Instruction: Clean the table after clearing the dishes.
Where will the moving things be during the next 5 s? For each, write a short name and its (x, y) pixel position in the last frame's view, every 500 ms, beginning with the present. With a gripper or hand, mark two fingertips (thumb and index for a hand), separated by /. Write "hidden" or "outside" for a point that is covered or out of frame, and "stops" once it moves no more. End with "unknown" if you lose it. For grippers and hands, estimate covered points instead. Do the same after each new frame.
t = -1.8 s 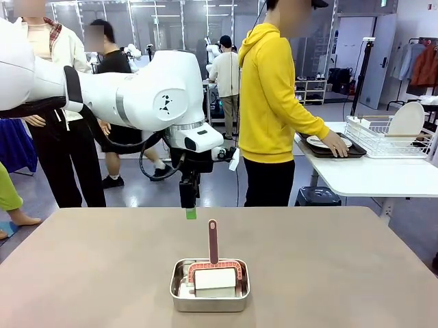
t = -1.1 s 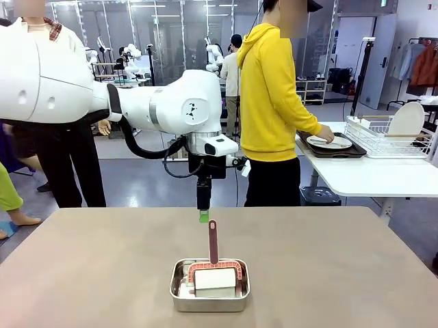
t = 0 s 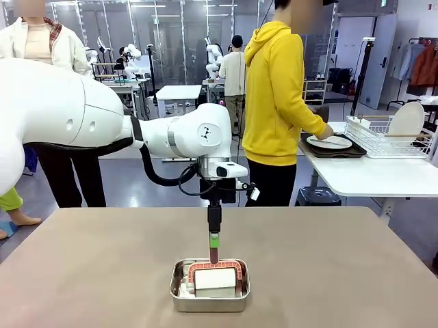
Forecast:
pink lint roller: (215, 265) (215, 265) (215, 263) (209, 247) (172, 221) (141, 240) (139, 241) (133, 243) (130, 247) (129, 252) (91, 254)
dark gray dishcloth: (318, 115) (326, 108) (330, 103) (328, 100) (324, 96) (320, 102) (311, 111) (308, 115) (306, 117) (305, 118) (318, 105)
metal fork: (326, 136) (327, 110) (327, 96) (328, 98) (329, 98) (329, 101) (356, 100) (360, 110) (360, 116) (360, 121) (360, 121)
table knife: (328, 143) (328, 143) (328, 143) (328, 143) (328, 143) (328, 143) (328, 143) (328, 143) (328, 143) (328, 143) (328, 133)
hand on the right: (331, 133)/(325, 139) (327, 114)/(326, 117) (325, 102)/(326, 104) (326, 101)/(328, 104) (329, 100)/(332, 102) (329, 102)/(332, 105) (358, 96)/(359, 101) (365, 100)/(364, 106) (347, 119)/(344, 124) (324, 139)/(320, 144) (332, 129)/(329, 135)
hand on the left: (311, 113)/(317, 116) (321, 101)/(327, 102) (327, 94)/(333, 94) (325, 94)/(331, 93) (320, 91)/(326, 90) outside (307, 105)/(311, 109) (304, 107)/(308, 112) outside outside (313, 99)/(319, 102)
robot's left gripper: (215, 247)/(216, 237) (215, 251)/(216, 244) (216, 249)/(216, 247) (217, 230)/(216, 228) (161, 197)/(156, 199) (134, 228)/(129, 230) (131, 228)/(126, 230) (124, 227)/(119, 230) (126, 235)/(122, 239) (119, 241)/(115, 245) (85, 243)/(81, 247)

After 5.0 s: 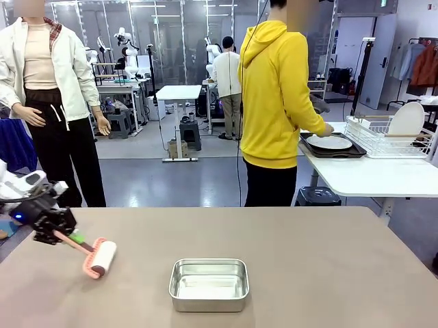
pink lint roller: (91, 254) (47, 256) (27, 244) (20, 227) (21, 230) (28, 218) (72, 176) (141, 191) (181, 223) (202, 241) (213, 253)
dark gray dishcloth: (318, 105) (324, 105) (330, 106) (326, 98) (326, 96) (325, 101) (317, 98) (305, 110) (304, 111) (310, 113) (317, 118)
table knife: (328, 133) (336, 104) (332, 103) (330, 99) (331, 96) (328, 99) (346, 89) (362, 90) (357, 110) (355, 115) (354, 118)
hand on the right: (332, 129)/(329, 135) (338, 104)/(340, 108) (328, 107)/(331, 109) (327, 103)/(330, 106) (328, 99)/(332, 102) (325, 101)/(328, 104) (345, 92)/(348, 96) (363, 92)/(364, 96) (361, 108)/(359, 114) (344, 129)/(346, 136) (330, 139)/(332, 145)
hand on the left: (313, 99)/(319, 102) (318, 99)/(326, 101) (322, 99)/(330, 101) (323, 94)/(329, 96) (323, 91)/(328, 94) (323, 94)/(329, 98) (315, 93)/(321, 96) (304, 104)/(309, 107) outside outside outside
robot's left gripper: (85, 243)/(81, 247) (34, 244)/(29, 247) (13, 233)/(8, 235) (3, 213)/outside (7, 216)/(2, 219) (8, 213)/(3, 216) (67, 149)/(65, 148) (135, 175)/(137, 173) (178, 207)/(181, 204) (208, 231)/(210, 227) (212, 239)/(214, 236)

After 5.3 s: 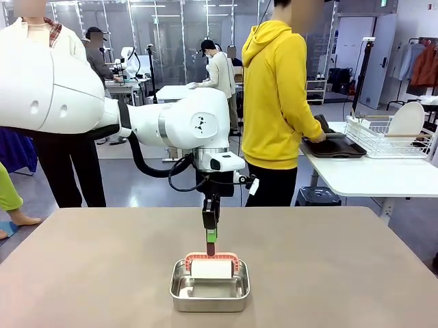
white plate: (324, 135) (333, 131) (337, 125) (348, 123) (346, 115) (392, 96) (397, 117) (398, 123) stops
dark gray dishcloth: (320, 125) (328, 126) (331, 120) (327, 117) (331, 120) (317, 127) (307, 125) (306, 124) (314, 121) (315, 126) (313, 127)
hand on the right: (324, 134)/(324, 139) (333, 128)/(332, 133) (334, 123)/(334, 128) (337, 122)/(337, 127) (339, 115)/(339, 121) (384, 103)/(381, 109) (400, 109)/(398, 119) (377, 123)/(376, 131) (319, 149)/(316, 156) (295, 163)/(290, 170) (297, 166)/(290, 172)
hand on the left: outside outside outside outside outside outside outside outside (311, 113)/(316, 115) (305, 123)/(309, 125) outside
robot's left gripper: (213, 242)/(214, 239) (212, 249)/(213, 245) (211, 242)/(215, 230) (207, 232)/(211, 220) (209, 236)/(214, 224) (204, 224)/(207, 215) (163, 168)/(165, 177) (87, 166)/(89, 184) (33, 177)/(37, 196) (8, 181)/(17, 199) (7, 181)/(17, 199)

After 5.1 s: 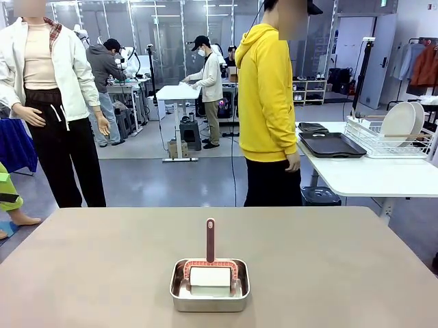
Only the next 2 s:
hand on the right: (298, 166)/(291, 172) (293, 165)/(287, 172) (262, 172)/(256, 179) (200, 183)/(195, 189) (157, 188)/(154, 195)
hand on the left: outside outside (283, 166)/(286, 169) (259, 177)/(262, 182) (235, 189)/(238, 195)

